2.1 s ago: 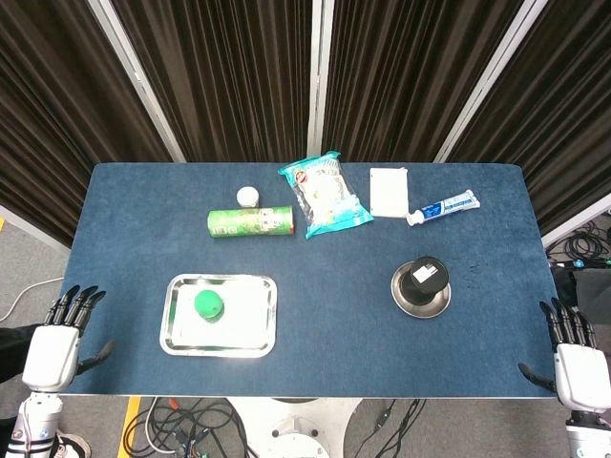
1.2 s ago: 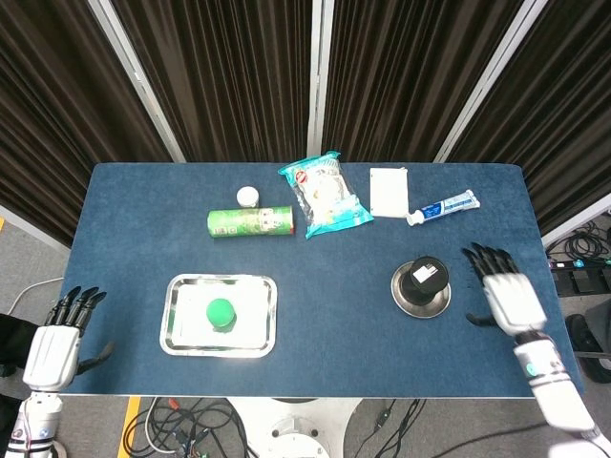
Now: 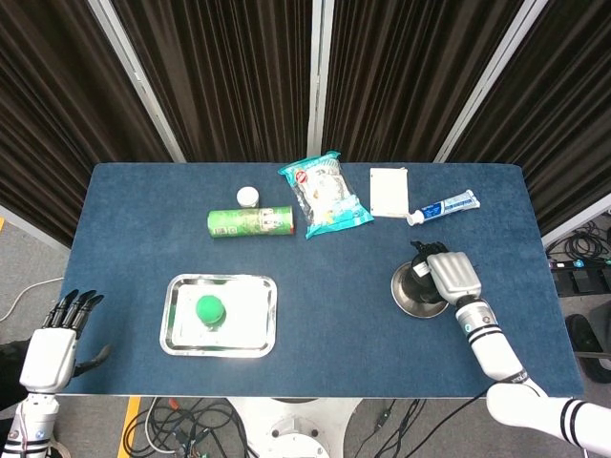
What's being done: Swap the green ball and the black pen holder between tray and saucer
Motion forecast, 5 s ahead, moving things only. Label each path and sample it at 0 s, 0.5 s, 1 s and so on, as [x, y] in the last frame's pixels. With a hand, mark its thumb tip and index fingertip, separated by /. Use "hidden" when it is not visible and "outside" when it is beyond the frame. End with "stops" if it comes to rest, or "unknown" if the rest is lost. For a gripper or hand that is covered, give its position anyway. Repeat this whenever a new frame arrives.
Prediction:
green ball: [210, 309] [215, 305] [219, 304] [216, 309] [211, 304] [211, 303] [217, 306] [220, 307] [221, 309] [260, 321] [314, 333]
black pen holder: [424, 279] [402, 263] [351, 262] [324, 264] stops
left robot hand: [108, 346]/[102, 296] [106, 347]/[101, 296] [104, 348]/[98, 297] [106, 346]/[99, 294] [131, 338]/[130, 287] [178, 331]/[188, 281] [204, 332]/[218, 284] [219, 329]/[234, 291] [223, 327]/[235, 298] [260, 338]/[277, 314] [310, 351]/[334, 329]
right robot hand: [423, 299]/[411, 250] [403, 285]/[388, 236] [351, 281]/[333, 236] [329, 283]/[309, 233] [370, 278]/[356, 212] [457, 285]/[468, 211] [483, 314]/[504, 243] [489, 313]/[511, 242] [494, 312]/[518, 241] [506, 312]/[535, 242] [522, 313]/[556, 244]

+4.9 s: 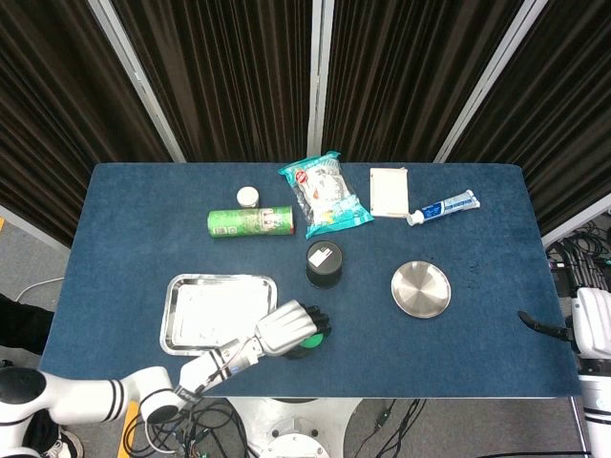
green ball: [309, 335] [331, 326] [334, 323] [334, 320] stops
black pen holder: [324, 264] [324, 264] [324, 264] [324, 264] [324, 264] [324, 264] [324, 264] [319, 262] [276, 271] [221, 297] [214, 309]
left robot hand: [305, 353]/[329, 330] [328, 343]/[352, 323] [332, 342]/[357, 321] [334, 342]/[361, 321] [334, 337]/[363, 313] [323, 290]/[353, 257] [331, 275]/[360, 241] [322, 276]/[347, 246] [279, 286]/[297, 257] [223, 312]/[238, 278] [212, 327]/[231, 285]
right robot hand: [519, 313]/[554, 244] [535, 312]/[567, 242] [535, 310]/[569, 240] [535, 310]/[570, 240] [538, 309]/[573, 239] [545, 309]/[581, 240] [546, 310]/[582, 240] [545, 309]/[580, 240] [534, 306]/[570, 238] [510, 306]/[542, 238] [474, 306]/[489, 237]

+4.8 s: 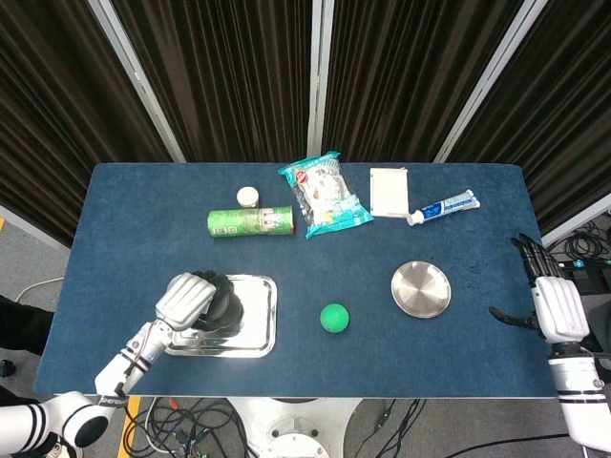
green ball: [334, 318] [334, 318] [334, 318] [334, 318] [334, 318] [334, 318] [338, 318] [381, 306] [431, 292] [435, 292] [418, 275]
black pen holder: [217, 307] [210, 312] [204, 313] stops
left robot hand: [215, 324]/[231, 286] [206, 333]/[230, 282] [195, 333]/[216, 274] [147, 337]/[156, 274] [121, 341]/[123, 276] [117, 342]/[116, 278] stops
right robot hand: [490, 308]/[512, 239] [444, 302]/[443, 233] [406, 301]/[388, 233] [376, 319]/[346, 258] [357, 334]/[323, 279] [346, 341]/[315, 294] [346, 338]/[323, 303] [384, 323]/[370, 287] [429, 310]/[424, 274] [436, 311]/[432, 274] [453, 317]/[452, 264]

